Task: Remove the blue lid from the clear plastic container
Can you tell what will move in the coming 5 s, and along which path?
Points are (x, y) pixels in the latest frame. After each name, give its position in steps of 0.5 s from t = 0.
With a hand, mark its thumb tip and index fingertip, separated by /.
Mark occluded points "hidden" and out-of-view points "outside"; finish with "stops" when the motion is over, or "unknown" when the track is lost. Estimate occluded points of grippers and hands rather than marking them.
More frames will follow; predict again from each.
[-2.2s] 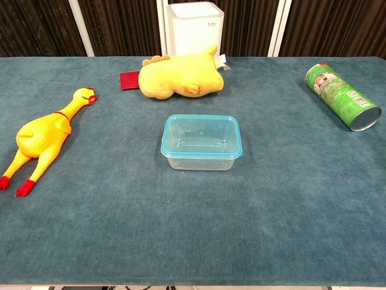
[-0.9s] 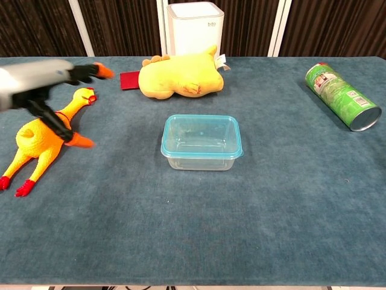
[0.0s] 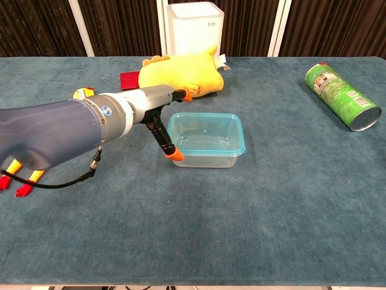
clear plastic container: (206, 141) (210, 139) (218, 138) (221, 136) (228, 145) (235, 155) (238, 161) (240, 163) stops
translucent blue lid: (206, 134) (210, 132) (218, 132) (222, 131) (228, 140) (235, 150) (239, 156) (240, 158) stops
left robot hand: (182, 159)/(191, 100) (204, 161)/(209, 104) (214, 160)/(224, 106) (212, 159)/(234, 107) (216, 169)/(243, 114) (224, 180)/(250, 124) (229, 185)/(252, 131) (231, 187)/(254, 132) (232, 188)/(255, 134) stops
right robot hand: outside outside outside outside (373, 173)/(358, 101) (348, 185)/(335, 113) (311, 198)/(302, 126) (293, 198)/(288, 127) (279, 198)/(277, 127) (270, 195)/(271, 125) (269, 191)/(272, 120)

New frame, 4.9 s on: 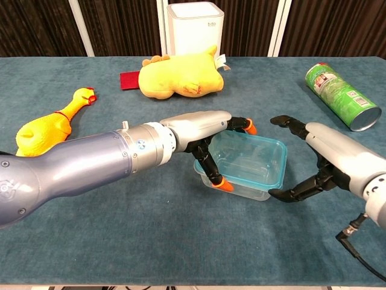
clear plastic container: (241, 164) (241, 164) (243, 158) (243, 163) (244, 161) (242, 159) (243, 158) (242, 162) (255, 176) (253, 170) (243, 161)
translucent blue lid: (241, 159) (242, 158) (244, 152) (244, 153) (245, 152) (244, 149) (244, 149) (243, 152) (252, 155) (253, 152) (246, 144)
left robot hand: (232, 190)/(255, 134) (232, 189)/(255, 133) (233, 182)/(256, 127) (233, 187)/(256, 132) (234, 185)/(255, 131) (232, 183)/(253, 129) (233, 180)/(255, 129) (232, 184)/(253, 132) (244, 199)/(266, 144) (242, 191)/(264, 137) (230, 184)/(256, 122)
right robot hand: (269, 192)/(271, 121) (271, 188)/(276, 117) (274, 179)/(283, 107) (274, 176)/(283, 102) (277, 175)/(286, 103) (277, 168)/(288, 92) (276, 172)/(284, 94) (274, 173)/(282, 94) (271, 155)/(284, 82) (277, 159)/(287, 85) (279, 156)/(284, 109)

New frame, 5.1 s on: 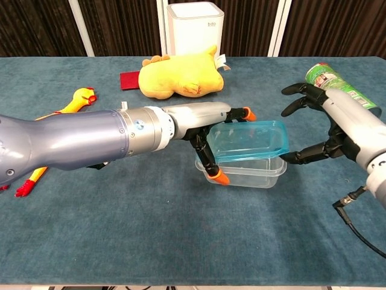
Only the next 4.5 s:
translucent blue lid: (245, 142) (243, 142) (242, 141) (255, 128) (281, 136) (323, 116) (368, 89) (385, 101) (375, 145) (368, 158)
left robot hand: (228, 183)/(254, 120) (227, 181)/(252, 119) (226, 181)/(252, 119) (213, 171)/(242, 110) (210, 145)/(236, 83) (185, 112)/(206, 46) (153, 77)/(170, 8) (81, 84)/(97, 11) outside outside
right robot hand: (280, 155)/(283, 114) (279, 150)/(279, 127) (278, 151)/(279, 135) (283, 142)/(289, 133) (287, 135)/(295, 128) (318, 110)/(327, 103) (356, 80)/(367, 73) outside outside outside

